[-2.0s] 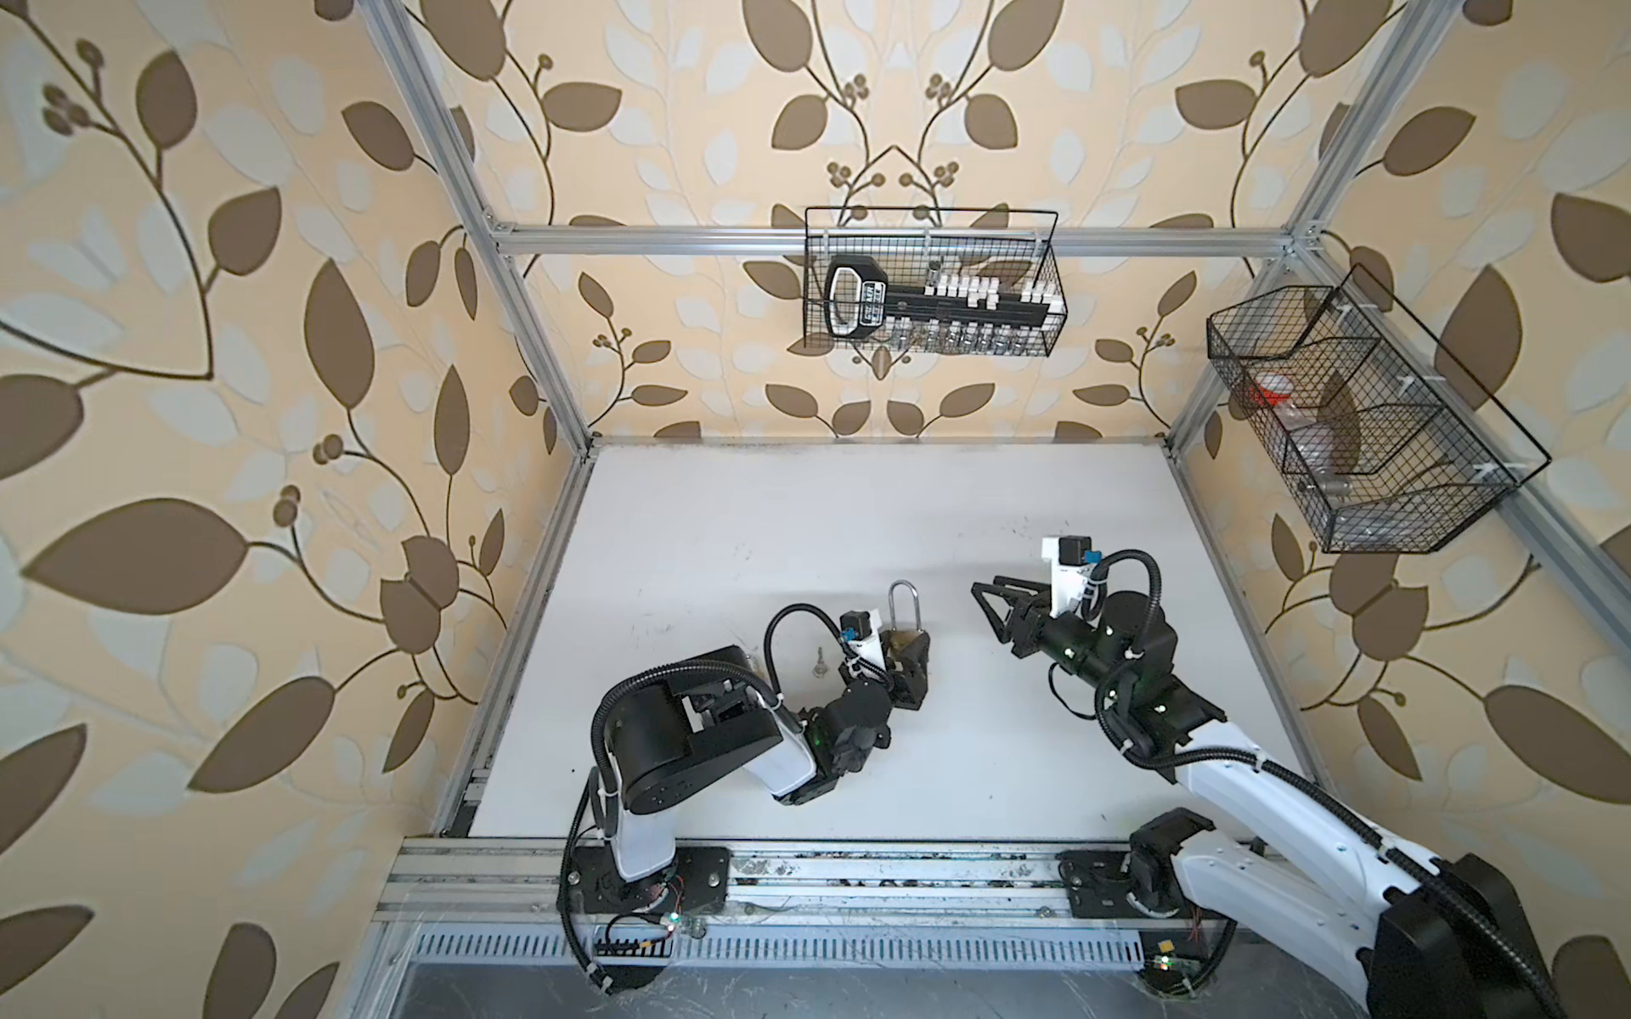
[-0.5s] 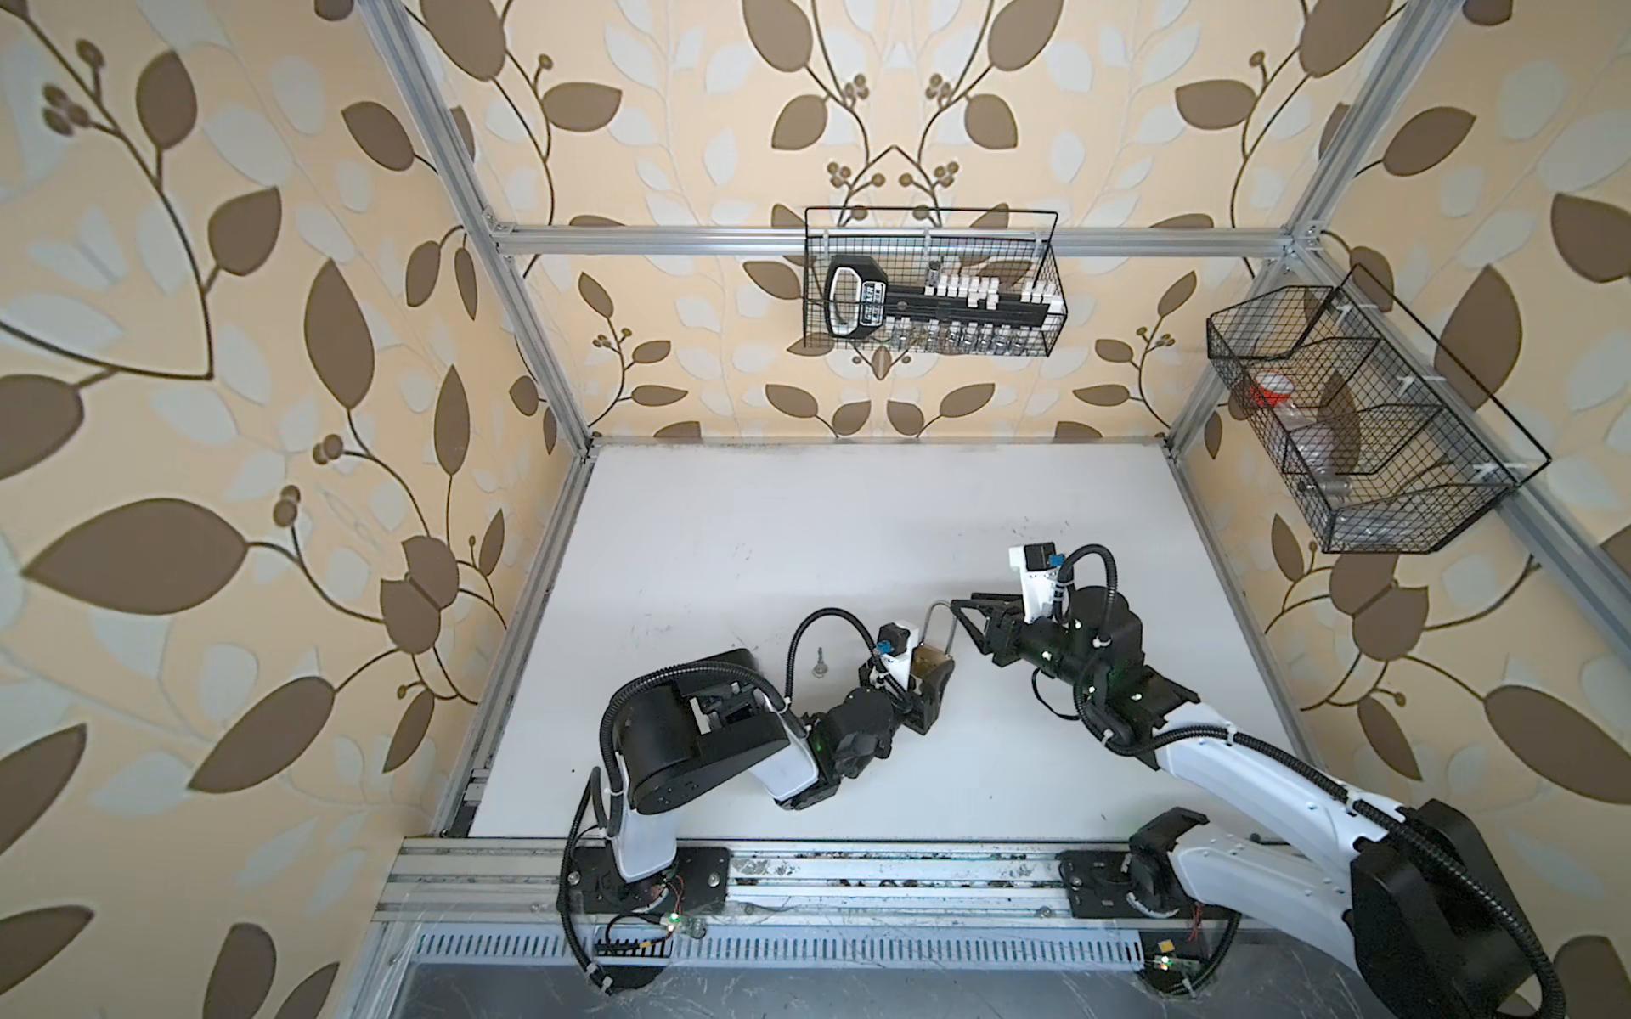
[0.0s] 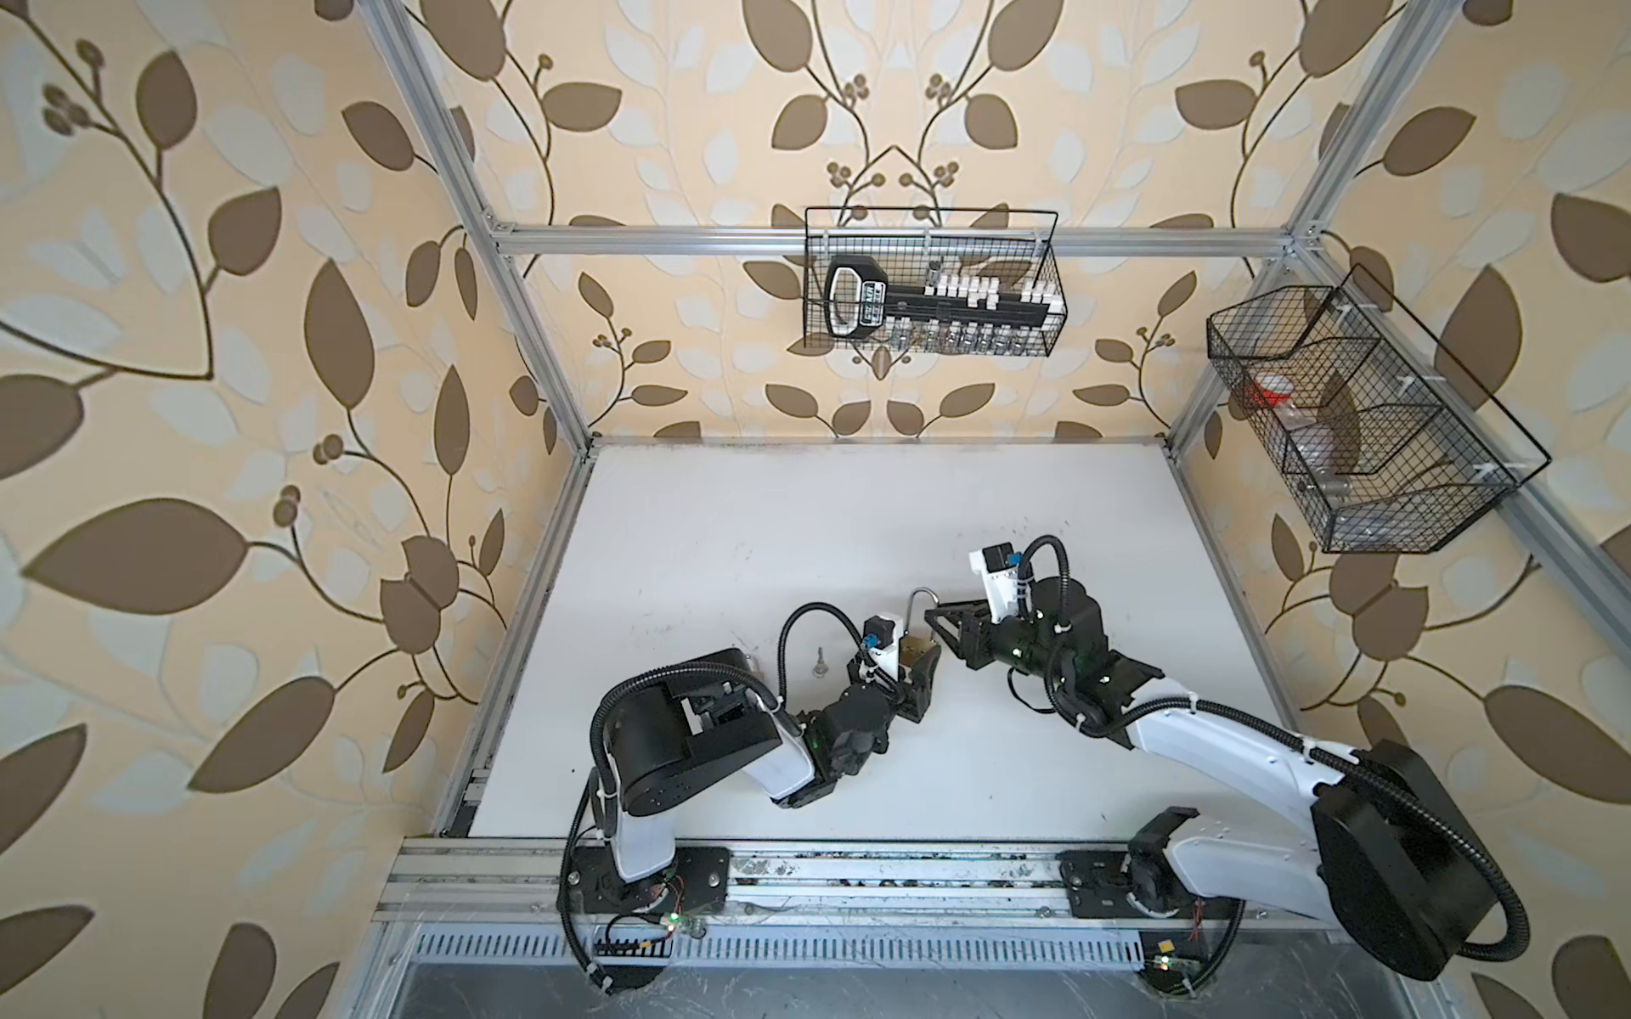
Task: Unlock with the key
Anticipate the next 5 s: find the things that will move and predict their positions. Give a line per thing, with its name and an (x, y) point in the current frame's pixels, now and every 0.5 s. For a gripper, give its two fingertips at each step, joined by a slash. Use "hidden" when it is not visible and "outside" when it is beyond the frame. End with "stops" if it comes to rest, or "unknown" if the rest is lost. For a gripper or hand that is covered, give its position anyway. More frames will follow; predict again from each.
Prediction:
brass padlock with long shackle: (920, 634) (920, 634) (920, 634) (920, 634) (932, 626) (962, 620) (958, 617) (955, 629) (950, 638) (945, 645) (941, 650)
robot's left gripper: (904, 637)/(938, 650) (904, 637)/(938, 649) (907, 638)/(940, 650) (906, 639)/(940, 651) (901, 629)/(959, 653) (909, 629)/(964, 672) (886, 594)/(925, 650) (902, 634)/(920, 680) (913, 650)/(924, 688) (916, 641)/(928, 676) (932, 645)/(937, 671)
robot's right gripper: (926, 615)/(939, 610) (925, 616)/(937, 612) (926, 618)/(929, 616) (925, 618)/(926, 618) (943, 610)/(944, 610) (976, 601)/(977, 600) (966, 599)/(967, 599) (965, 614)/(966, 613) (965, 617)/(965, 615) (950, 630)/(951, 628) (946, 635)/(946, 633)

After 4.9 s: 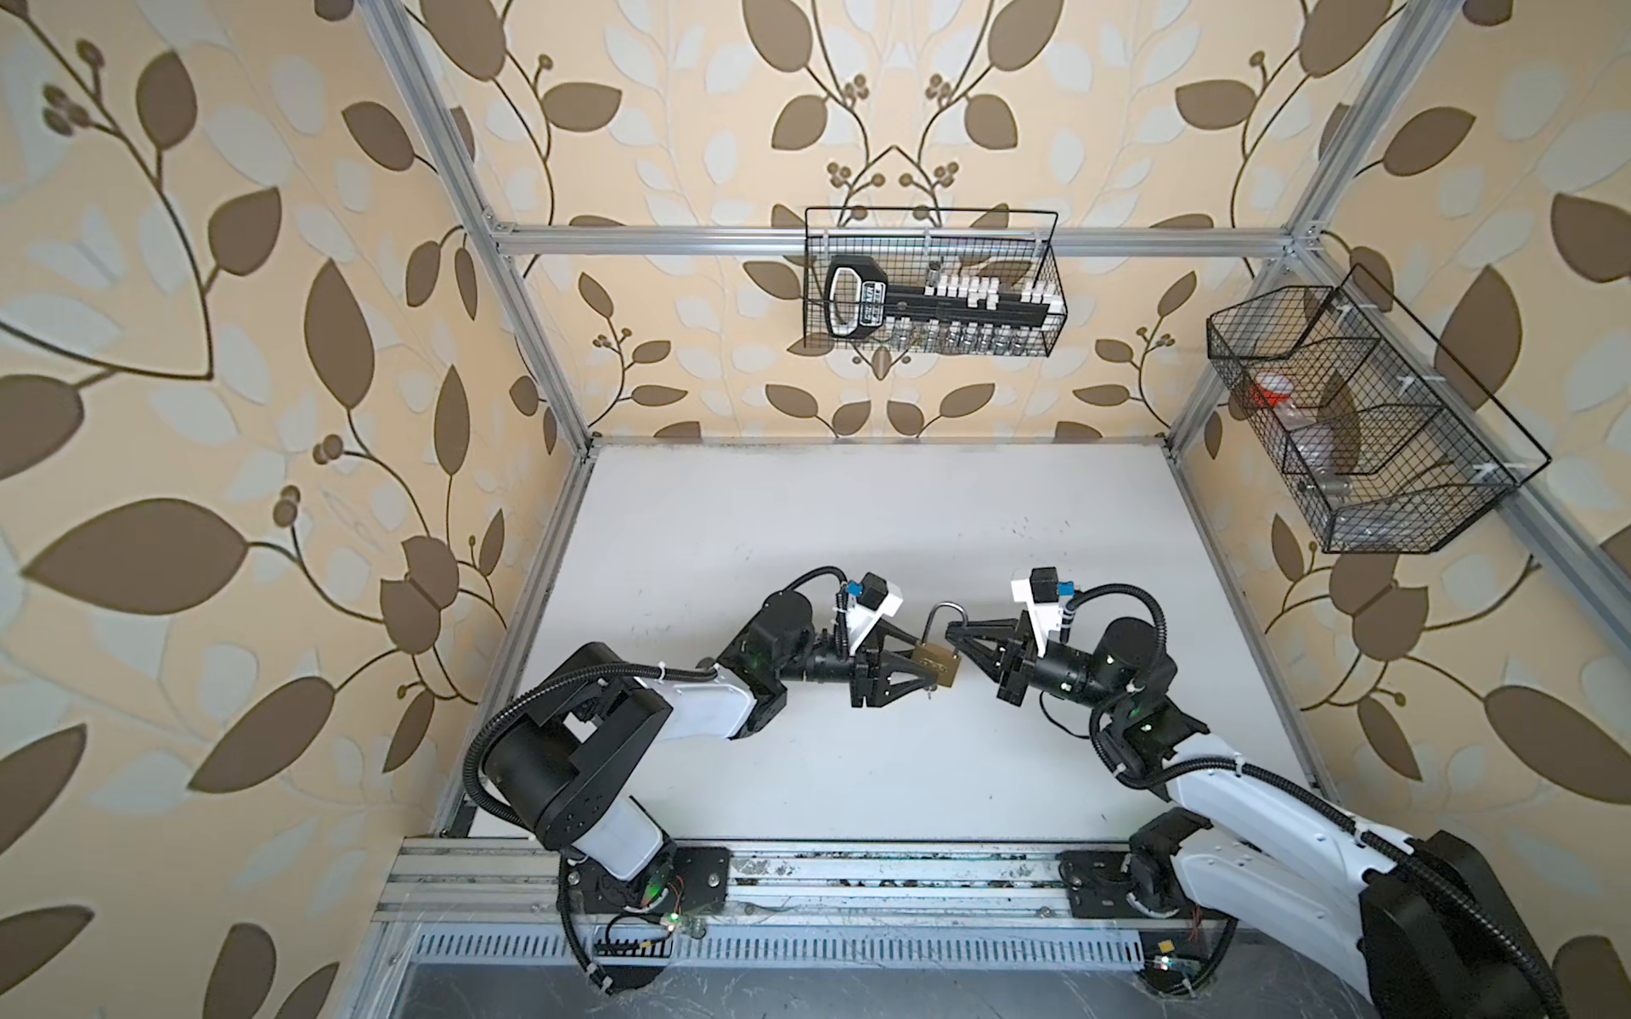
brass padlock with long shackle: (940, 650) (944, 650) (926, 633) (877, 591) (874, 595) stops
small silver key: (930, 690) (932, 692) (918, 676) (882, 634) (883, 637) (884, 640) (884, 642) hidden hidden hidden hidden
robot's left gripper: (929, 651)/(936, 677) (936, 651)/(939, 670) (936, 653)/(937, 659) (871, 604)/(877, 606) (839, 593)/(845, 592) (868, 615)/(873, 614) stops
robot's right gripper: (948, 632)/(949, 631) (950, 630)/(950, 628) (952, 625)/(953, 623) (979, 599)/(1016, 590) (922, 631)/(949, 611) (896, 640)/(914, 626) (880, 648)/(895, 635) stops

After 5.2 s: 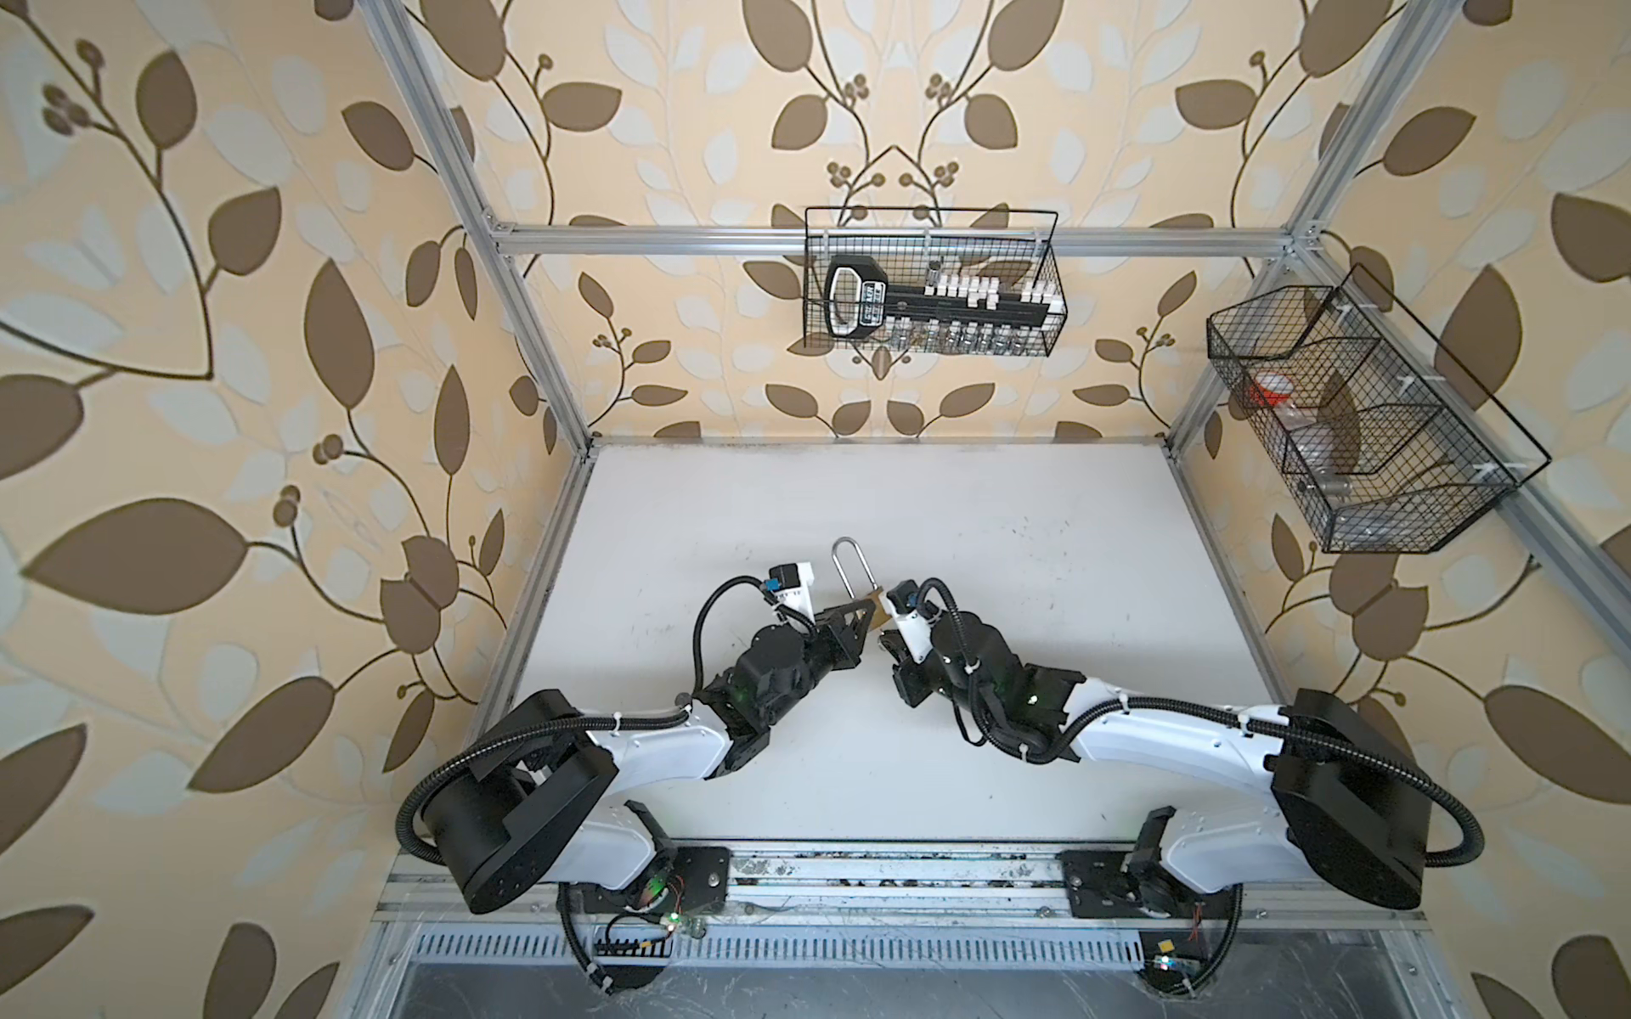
brass padlock with long shackle: (861, 588) (857, 588) (872, 611) (894, 631) (907, 641) (917, 648) (922, 652) (925, 652) (923, 658) (895, 612) (889, 597)
small silver key: hidden (879, 632) (877, 658) (891, 679) (901, 689) (909, 694) (914, 695) (919, 698) hidden hidden (880, 647)
robot's left gripper: (865, 606)/(871, 605) (863, 605)/(869, 604) (869, 626)/(876, 629) (897, 651)/(902, 656) (907, 659)/(913, 664) (915, 665)/(921, 671) (917, 664)/(922, 669) (920, 666)/(926, 671) (925, 670)/(932, 676) (900, 642)/(907, 648) (891, 626)/(896, 631)
robot's right gripper: (884, 638)/(886, 636) (878, 642)/(893, 630) (949, 605)/(970, 596) (926, 621)/(941, 607) (919, 619)/(937, 607) (931, 610)/(958, 597) (914, 626)/(939, 609) (915, 624)/(935, 612) (925, 612)/(944, 606) (939, 606)/(973, 595) (945, 606)/(968, 595)

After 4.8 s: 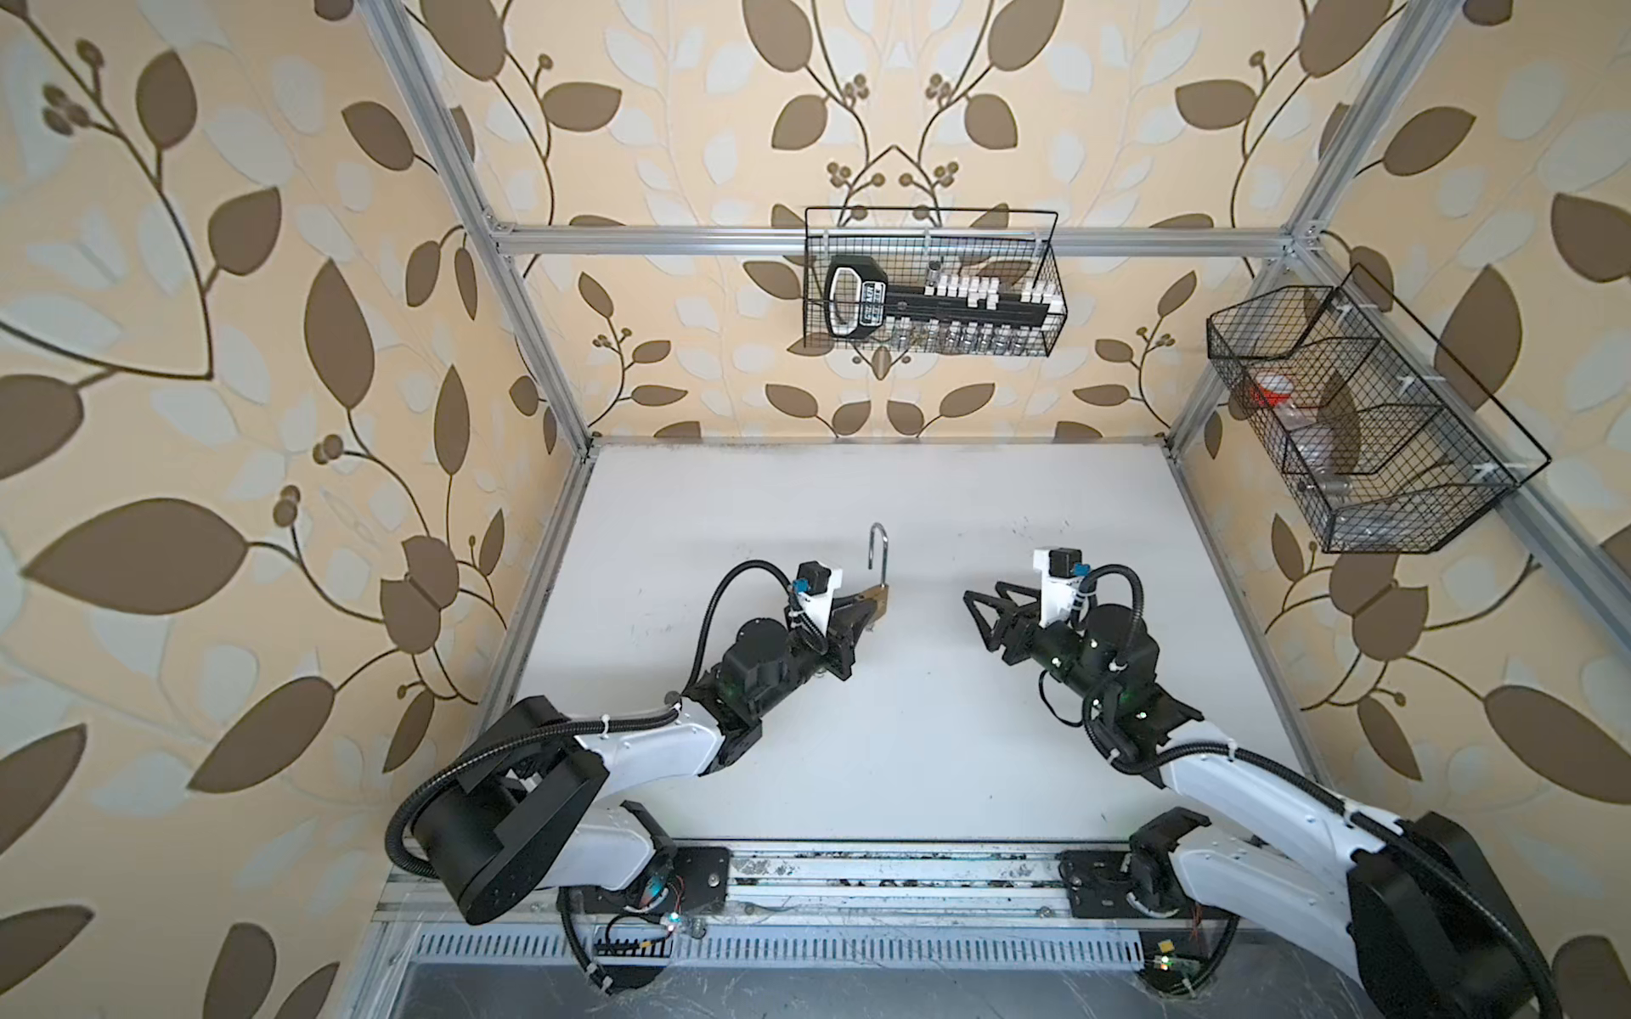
brass padlock with long shackle: (874, 576) (910, 629) (919, 640) (922, 642) (922, 640) (914, 628) (909, 584) (908, 522) (895, 508) (886, 511) (879, 517)
small silver key: (869, 627) (897, 678) (905, 689) (909, 690) (908, 688) (899, 676) (899, 630) (906, 564) (895, 547) (885, 545) (877, 545)
robot's left gripper: (868, 601)/(875, 605) (900, 648)/(904, 653) (902, 646)/(906, 651) (907, 650)/(911, 656) (910, 653)/(914, 659) (905, 649)/(910, 654) (873, 627)/(880, 631) (894, 532)/(901, 532) (887, 517)/(893, 516) (868, 516)/(879, 511) (811, 529)/(835, 522)
robot's right gripper: (966, 595)/(995, 588) (938, 611)/(959, 596) (945, 603)/(966, 589) (940, 610)/(961, 598) (939, 604)/(964, 594) (951, 605)/(981, 598) (966, 602)/(1005, 588) (990, 601)/(1039, 588) (983, 603)/(1032, 591) stops

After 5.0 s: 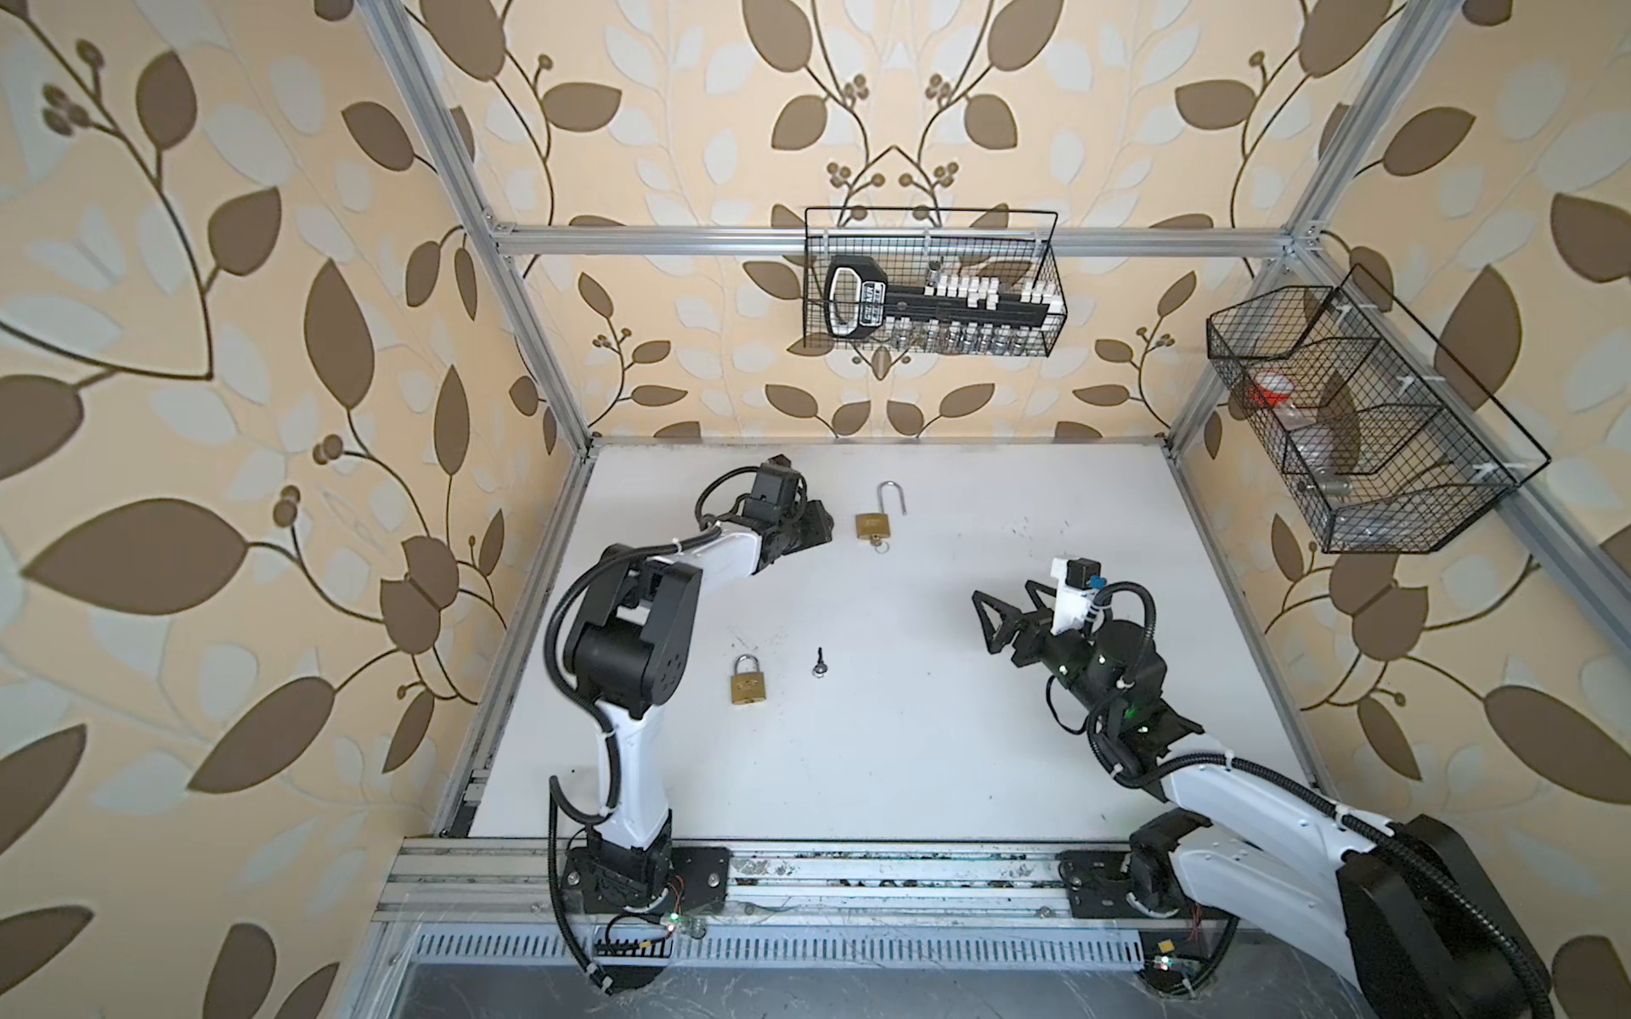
robot's left gripper: (811, 529)/(835, 522) (777, 609)/(808, 608) (744, 595)/(784, 593) (702, 593)/(748, 584) stops
robot's right gripper: (977, 594)/(1026, 585) (898, 613)/(944, 593) (845, 666)/(880, 642) (813, 682)/(845, 654) (812, 681)/(839, 657) (816, 677)/(832, 663) (826, 667)/(831, 663) (838, 657)/(838, 656) (810, 675)/(835, 654) (822, 655)/(841, 641) (827, 656)/(839, 648)

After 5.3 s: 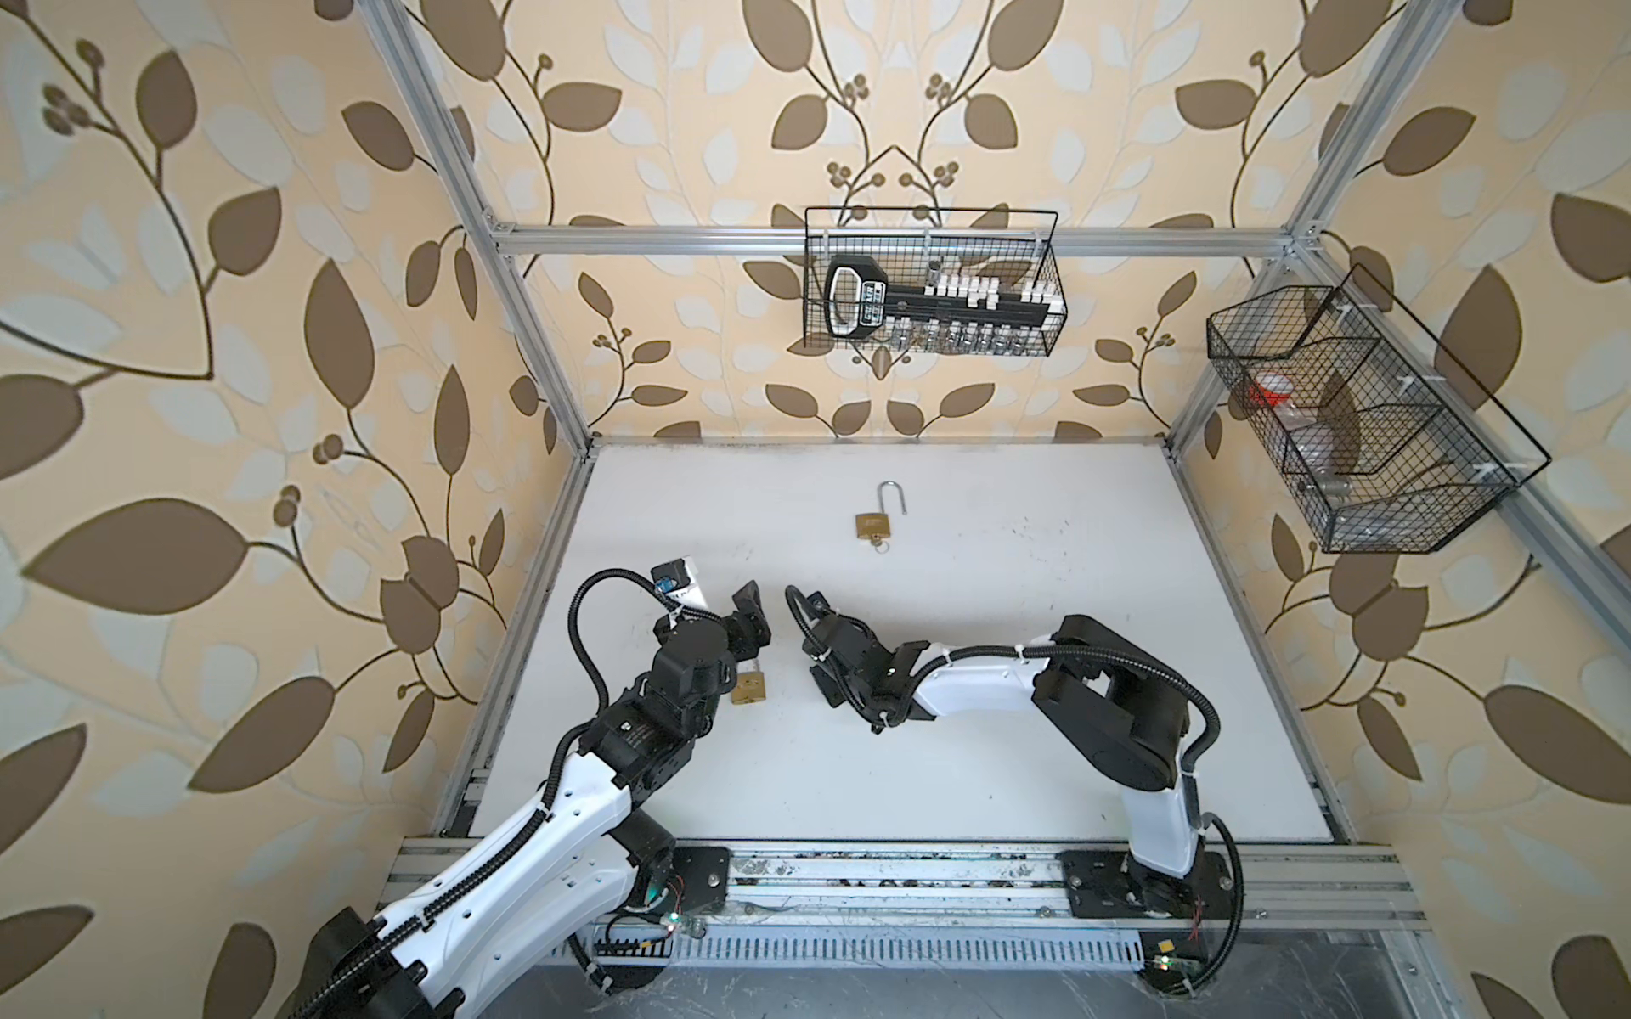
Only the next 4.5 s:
robot's left gripper: (700, 601)/(754, 586) (701, 601)/(756, 587) (703, 602)/(758, 588) (718, 607)/(772, 595) (721, 607)/(775, 596) (721, 607)/(776, 596) (721, 607)/(776, 596) (722, 607)/(777, 596) (722, 607)/(777, 596) (753, 606)/(801, 596)
robot's right gripper: (830, 655)/(836, 651) (838, 652)/(839, 651) (850, 656)/(851, 655) (848, 654)/(853, 650) (842, 656)/(861, 645) (845, 648)/(858, 641) (846, 649)/(860, 642) (851, 651)/(861, 647) (855, 647)/(856, 646) (866, 654)/(868, 654)

